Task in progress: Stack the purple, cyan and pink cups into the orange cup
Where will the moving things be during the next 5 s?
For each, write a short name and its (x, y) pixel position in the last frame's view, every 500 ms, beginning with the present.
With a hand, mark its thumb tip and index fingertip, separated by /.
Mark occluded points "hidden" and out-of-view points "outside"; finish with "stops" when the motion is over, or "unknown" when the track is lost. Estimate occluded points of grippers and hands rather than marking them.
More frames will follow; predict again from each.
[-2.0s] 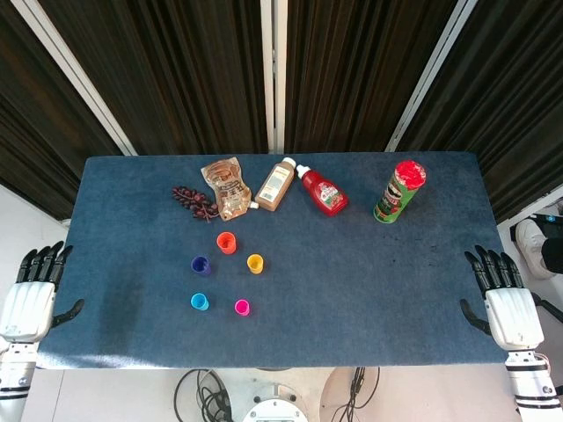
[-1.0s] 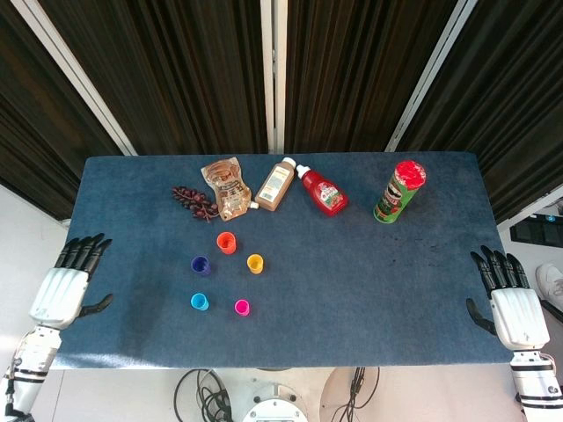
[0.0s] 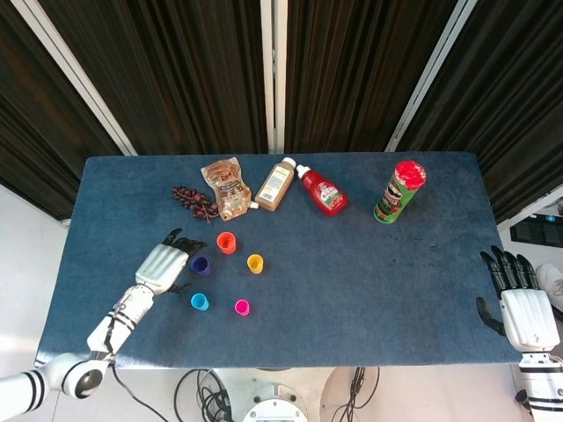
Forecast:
purple cup: (201, 266) (201, 266) (201, 266) (201, 264) (201, 252) (217, 241) (221, 236) (225, 239) hidden (226, 241) (226, 241)
left robot hand: (191, 284)/(206, 244) (196, 279)/(208, 251) (196, 276)/(207, 253) (198, 275)/(206, 253) (199, 263)/(204, 241) (214, 252)/(220, 231) (218, 247)/(225, 226) (221, 247)/(231, 218) (230, 262)/(245, 228) (239, 278)/(258, 247) (245, 278)/(264, 253)

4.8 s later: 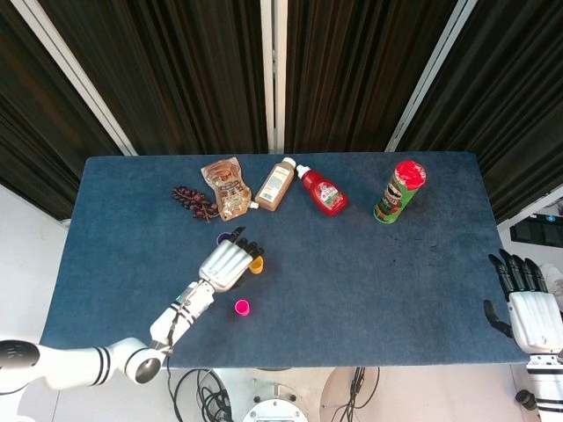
yellow cup: (255, 264) (255, 264) (254, 263) (254, 254) (230, 239) stops
left robot hand: (244, 279)/(263, 252) (248, 276)/(264, 254) (250, 274)/(265, 253) (251, 265)/(264, 243) (227, 249)/(237, 228) (221, 248)/(230, 226) (221, 254)/(235, 226) (187, 286)/(198, 248) (169, 312)/(178, 270) (188, 319)/(200, 283) (193, 314)/(203, 288)
right robot hand: (486, 302)/(490, 255) (489, 300)/(493, 254) (491, 300)/(496, 254) (491, 299)/(496, 253) (490, 300)/(495, 254) (488, 300)/(492, 254) (488, 298)/(492, 252) (480, 296)/(483, 249) (474, 296)/(475, 249) (475, 299)/(476, 252) (477, 299)/(479, 253)

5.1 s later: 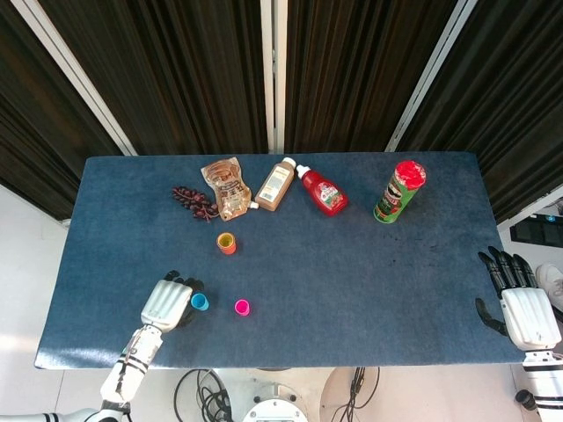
cyan cup: (200, 302) (200, 302) (200, 295) (204, 264) (217, 236) (221, 237) (224, 239) stops
left robot hand: (194, 313)/(202, 288) (195, 312)/(203, 290) (195, 306)/(203, 283) (199, 275)/(206, 253) (213, 246)/(218, 225) (216, 249)/(221, 227) (220, 260)/(228, 231) (214, 285)/(227, 252) (211, 315)/(227, 284) (228, 320)/(245, 291) (235, 320)/(252, 296)
right robot hand: (478, 299)/(479, 253) (479, 299)/(481, 253) (479, 299)/(480, 253) (480, 299)/(482, 253) (484, 298)/(488, 252) (488, 298)/(492, 251) (486, 298)/(491, 251) (483, 299)/(487, 252) (479, 301)/(481, 255) (479, 302)/(480, 255) (483, 302)/(486, 255)

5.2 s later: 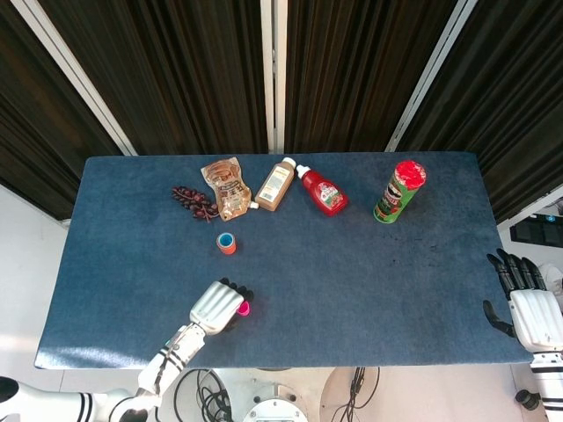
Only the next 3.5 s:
pink cup: (242, 308) (243, 307) (237, 287) (226, 253) (220, 233) (224, 238) stops
left robot hand: (236, 319)/(252, 297) (238, 317)/(253, 296) (234, 297)/(245, 276) (225, 263)/(231, 243) (221, 242)/(225, 223) (222, 245)/(226, 217) (191, 255)/(195, 208) (112, 288)/(106, 235)
right robot hand: (486, 302)/(488, 255) (487, 301)/(491, 255) (486, 301)/(490, 254) (485, 300)/(488, 253) (485, 299)/(488, 252) (486, 299)/(490, 252) (480, 299)/(481, 253) (459, 299)/(456, 255)

